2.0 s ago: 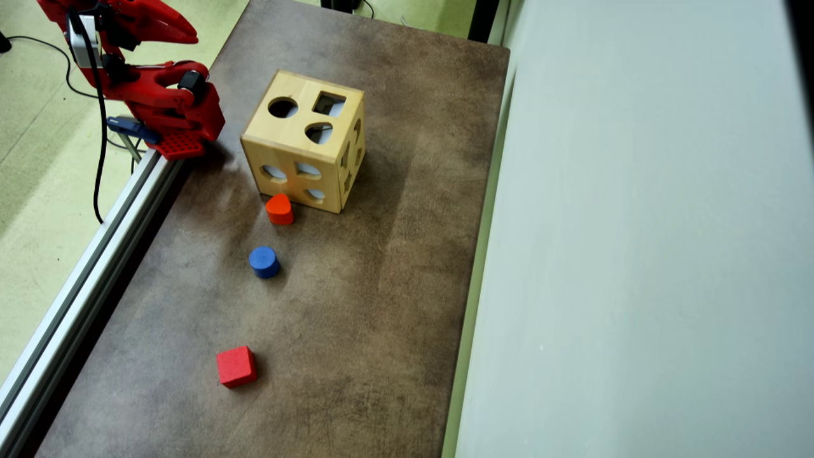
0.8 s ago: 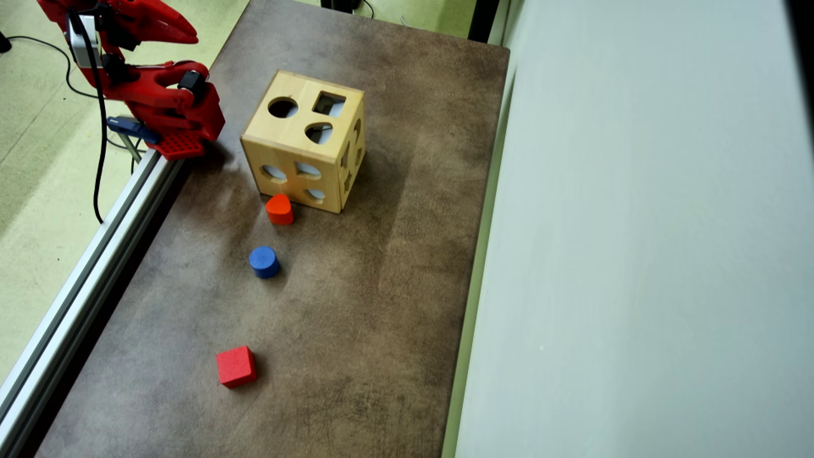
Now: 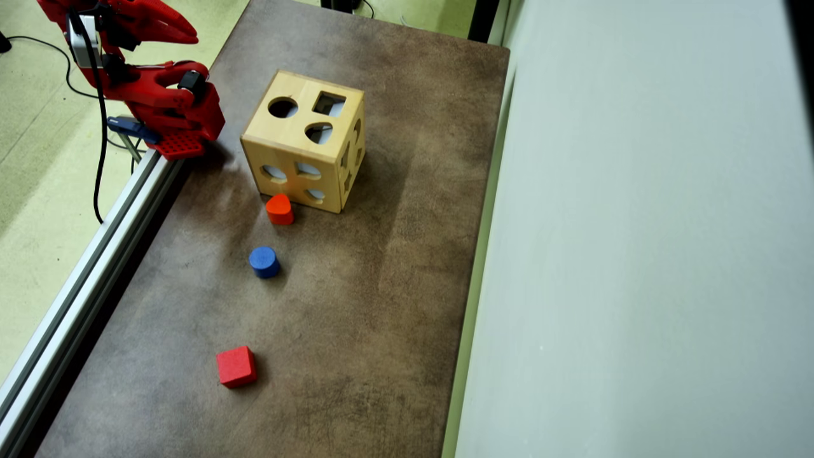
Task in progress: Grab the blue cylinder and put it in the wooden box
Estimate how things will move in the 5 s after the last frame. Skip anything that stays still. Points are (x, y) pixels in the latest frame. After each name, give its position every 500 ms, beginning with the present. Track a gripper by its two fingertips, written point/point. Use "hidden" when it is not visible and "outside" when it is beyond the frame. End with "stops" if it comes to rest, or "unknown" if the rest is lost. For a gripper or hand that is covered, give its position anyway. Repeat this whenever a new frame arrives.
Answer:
gripper: (204, 45)/(204, 44) (205, 46)/(205, 44) (217, 47)/(220, 38) (248, 53)/(256, 46) (243, 147)/(254, 151) (243, 186)/(261, 193) (240, 215)/(263, 228) (240, 237)/(262, 252) (248, 249)/(270, 263) stops

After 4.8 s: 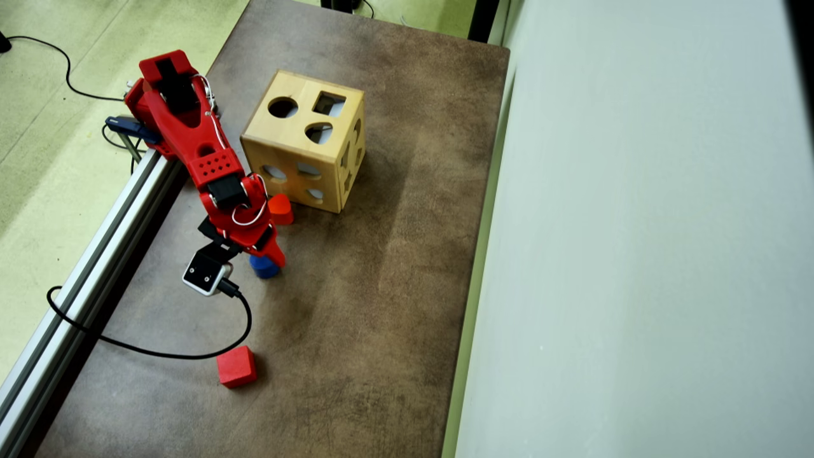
blue cylinder: (265, 262) (265, 262) (265, 262) (265, 262) (261, 261) (261, 261) (265, 234) (269, 187) (280, 127) (288, 95) (279, 80)
gripper: (248, 249)/(270, 263) (246, 244)/(268, 259) (249, 250)/(270, 265) (250, 252)/(271, 266) (250, 252)/(265, 263) (250, 252)/(265, 263) (258, 247)/(274, 256) (258, 185)/(278, 189) (267, 123)/(286, 125) (278, 99)/(296, 102) (263, 85)/(282, 82)

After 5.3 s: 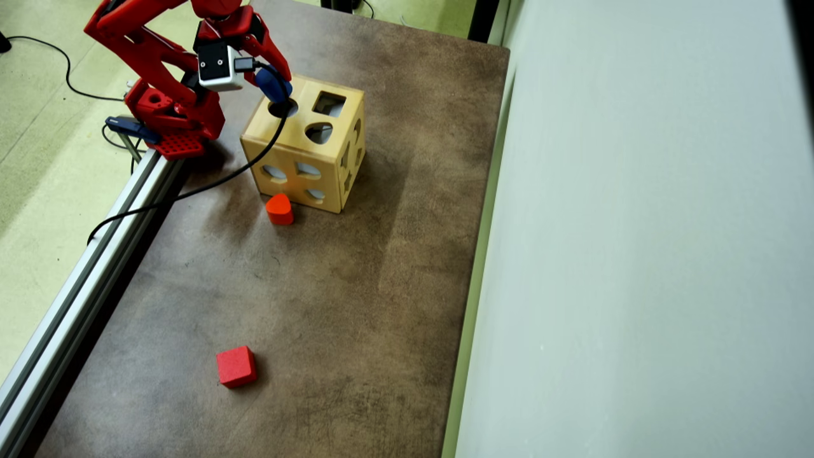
gripper: (261, 87)/(280, 85) (258, 92)/(277, 91) (260, 96)/(279, 96) (262, 98)/(281, 99) (263, 94)/(283, 94) (263, 94)/(283, 94) (262, 98)/(281, 99) (263, 96)/(283, 96) (263, 95)/(293, 96) (266, 70)/(295, 61) (232, 28)/(244, 2)

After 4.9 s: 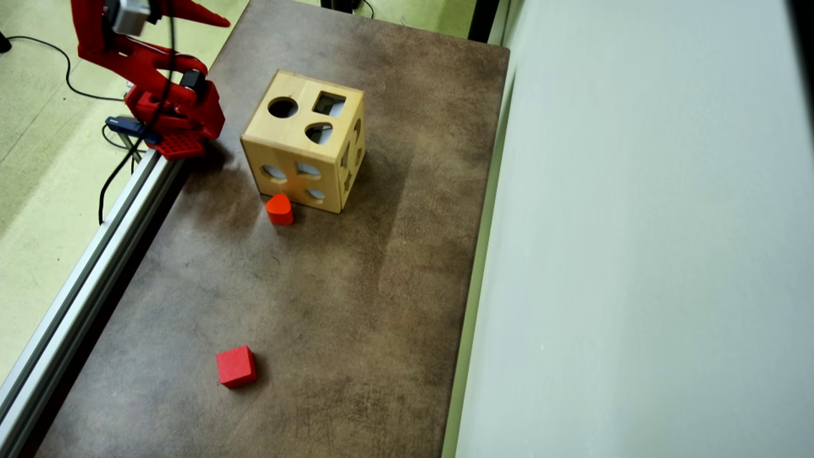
gripper: (238, 33)/(255, 9) (192, 10)/outside (202, 41)/(202, 29) (202, 43)/(202, 43) stops

